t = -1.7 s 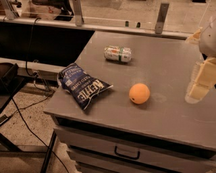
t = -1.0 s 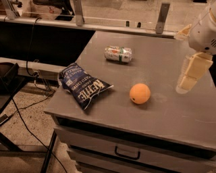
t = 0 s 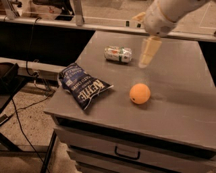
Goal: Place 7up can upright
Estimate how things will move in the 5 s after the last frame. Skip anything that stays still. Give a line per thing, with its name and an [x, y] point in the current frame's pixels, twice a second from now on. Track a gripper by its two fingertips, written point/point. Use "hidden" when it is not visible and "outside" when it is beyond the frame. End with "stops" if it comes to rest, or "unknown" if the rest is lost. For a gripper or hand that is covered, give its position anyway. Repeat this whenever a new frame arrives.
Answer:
silver and green 7up can: [118, 54] [118, 55] [118, 55] [118, 55] [118, 55] [118, 54] [119, 53] [118, 53] [121, 50] [127, 46] [136, 43]
robot gripper: [142, 66]/[133, 19] [125, 64]/[116, 21] [115, 63]/[110, 24] [109, 62]/[108, 28] [106, 63]/[108, 32] [105, 64]/[107, 35] [105, 66]/[108, 37] [106, 61]/[108, 44] [108, 56]/[111, 43] [113, 52]/[116, 38] [120, 45]/[123, 32]

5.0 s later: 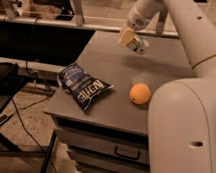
silver and green 7up can: [136, 43] [141, 41] [142, 39] [142, 36] [146, 34] [152, 33] [159, 35] [162, 38] [158, 43] [157, 47] [158, 50]
robot gripper: [120, 45]/[123, 32] [129, 40]/[129, 29] [131, 36]/[131, 25] [131, 33]/[131, 21] [135, 29]/[136, 17] [141, 27]/[143, 15] [149, 28]/[151, 17] [153, 31]/[155, 20] [150, 36]/[152, 25] [150, 40]/[152, 29] [151, 43]/[154, 32]

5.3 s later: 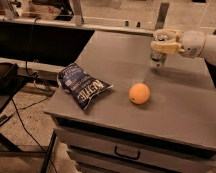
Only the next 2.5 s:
silver and green 7up can: [159, 51] [160, 54] [161, 55] stops
robot gripper: [152, 45]/[155, 33] [154, 49]/[157, 36] [156, 55]/[160, 34] [157, 61]/[165, 29] [158, 62]/[168, 25] [169, 52]/[185, 10]

